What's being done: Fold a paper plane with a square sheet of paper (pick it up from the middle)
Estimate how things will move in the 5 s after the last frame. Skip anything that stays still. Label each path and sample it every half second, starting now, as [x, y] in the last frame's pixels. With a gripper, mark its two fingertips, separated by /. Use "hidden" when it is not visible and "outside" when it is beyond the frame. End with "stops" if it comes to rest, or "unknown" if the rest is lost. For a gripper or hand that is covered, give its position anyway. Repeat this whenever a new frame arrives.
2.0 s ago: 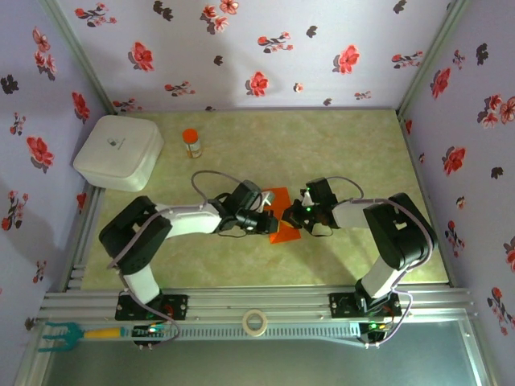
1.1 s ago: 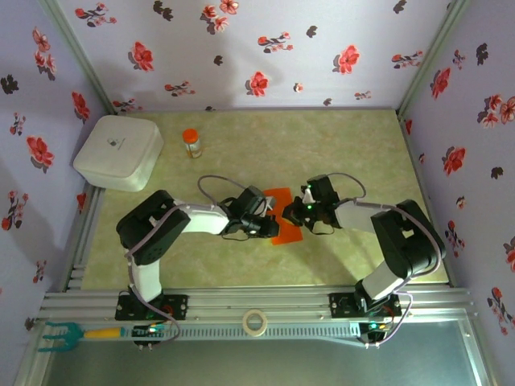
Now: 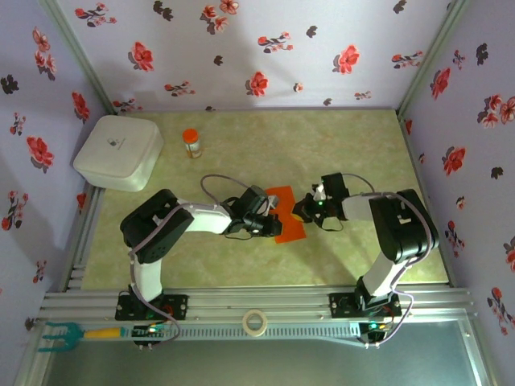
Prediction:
robot's right gripper: [293, 213]/[293, 214] [300, 205]/[300, 205] [289, 216]/[289, 217] [297, 210]/[298, 210] [292, 205]/[292, 206] [289, 219]/[289, 219] [290, 219]/[290, 219] [290, 219]/[290, 219] [290, 219]/[290, 219] [288, 220]/[288, 220] [289, 224]/[289, 224]

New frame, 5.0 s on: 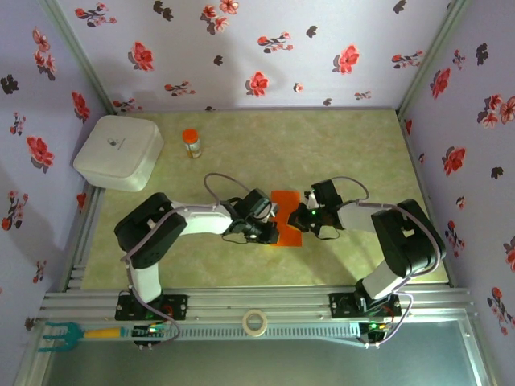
robot's left gripper: [276, 241]/[277, 241] [273, 245]/[273, 245] [280, 218]/[280, 218] [284, 228]/[284, 228] [284, 234]/[284, 234] [284, 233]/[284, 233] [285, 233]/[285, 233] [284, 236]/[284, 236] [285, 224]/[286, 225] [280, 225]/[281, 225] [280, 228]/[280, 229]
robot's right gripper: [289, 224]/[289, 224] [289, 223]/[289, 224] [289, 223]/[289, 223] [289, 223]/[289, 223] [290, 221]/[290, 221] [289, 226]/[290, 226] [301, 215]/[301, 215] [307, 206]/[308, 207] [307, 219]/[312, 224] [303, 224]/[310, 229] [302, 226]/[310, 232]

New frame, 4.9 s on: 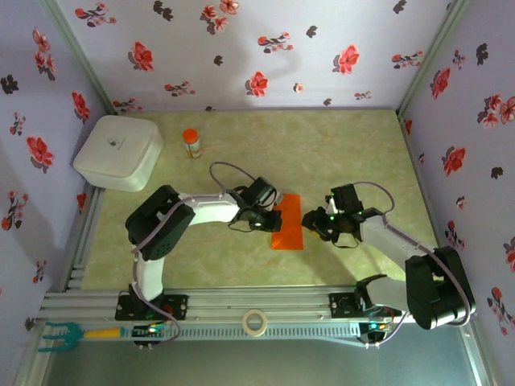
orange folded paper: [286, 221] [288, 221] [288, 221] [288, 221] [288, 221] [288, 220] [287, 220] [287, 220] [286, 220] [293, 208] [314, 196]
robot's left gripper: [279, 228]/[280, 228] [282, 229]/[282, 229] [282, 229]/[282, 229] [282, 229]/[282, 229] [282, 229]/[282, 229] [282, 229]/[282, 229] [282, 229]/[282, 229] [282, 229]/[282, 229] [280, 229]/[282, 229] [266, 209]/[272, 210] [219, 191]/[241, 194]
robot's right gripper: [303, 225]/[310, 231] [302, 229]/[311, 234] [298, 236]/[306, 242] [292, 231]/[300, 237] [294, 232]/[303, 239] [291, 234]/[300, 241] [289, 219]/[298, 227] [292, 214]/[298, 219] [295, 216]/[296, 217] [298, 202]/[298, 203] [316, 190]/[317, 190]

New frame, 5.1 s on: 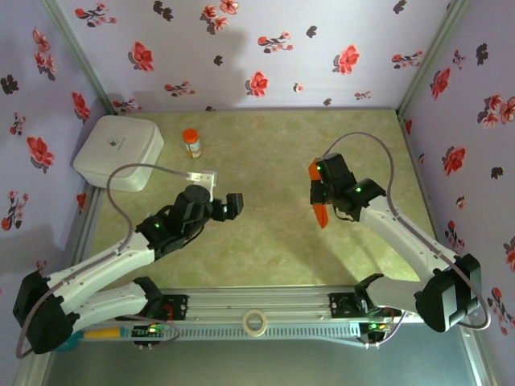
orange folded paper: [319, 193] [310, 202] [290, 213] [280, 214] stops
robot's left gripper: [210, 191]/[239, 194] [180, 197]/[210, 195] [178, 204]/[206, 201] [194, 206]/[212, 205] [229, 210]/[242, 210] [245, 217]/[257, 216] [254, 216]/[266, 214] [259, 220]/[269, 218] [264, 221]/[271, 218] stops
robot's right gripper: [320, 189]/[321, 189] [310, 190]/[310, 190] [284, 203]/[284, 202] [267, 206]/[280, 206] [289, 206]/[294, 209] [290, 212]/[291, 213] [290, 218]/[292, 219] stops

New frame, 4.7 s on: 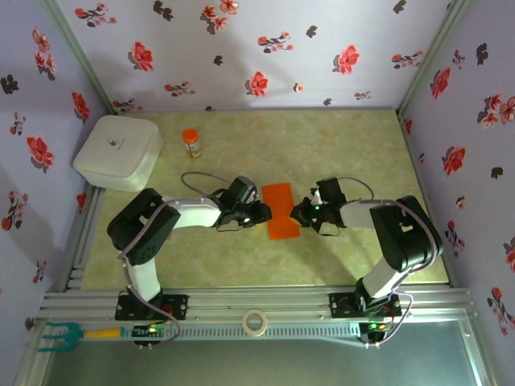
robot's right gripper: [290, 217]/[291, 218] [290, 217]/[291, 218] [290, 217]/[291, 218] [290, 217]/[291, 218] [290, 217]/[291, 218] [289, 215]/[291, 218] [276, 212]/[285, 213] [262, 243]/[273, 228] [262, 242]/[271, 227] [265, 233]/[270, 226] [267, 232]/[270, 228]

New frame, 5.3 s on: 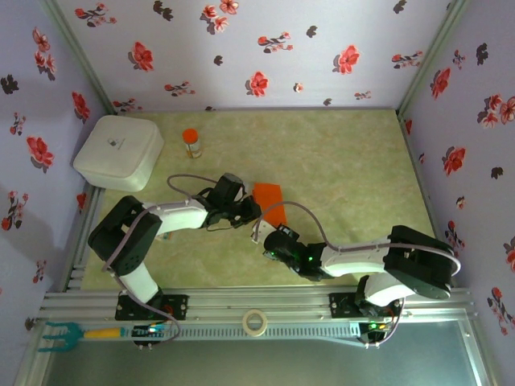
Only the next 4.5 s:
orange folded paper: [270, 208] [269, 209] [268, 212] [267, 217] [267, 219] [266, 221] stops
robot's left gripper: [261, 215]/[262, 215] [253, 213]/[260, 209] [247, 210]/[254, 207] [256, 204]/[261, 202] [262, 203]/[266, 202] [260, 209]/[265, 208] stops
robot's right gripper: [269, 230]/[269, 230] [270, 232]/[270, 231] [265, 233]/[265, 233] [261, 238]/[262, 238] [262, 238]/[262, 238] [263, 239]/[263, 239] [268, 235]/[268, 234] [272, 230]/[272, 230] stops

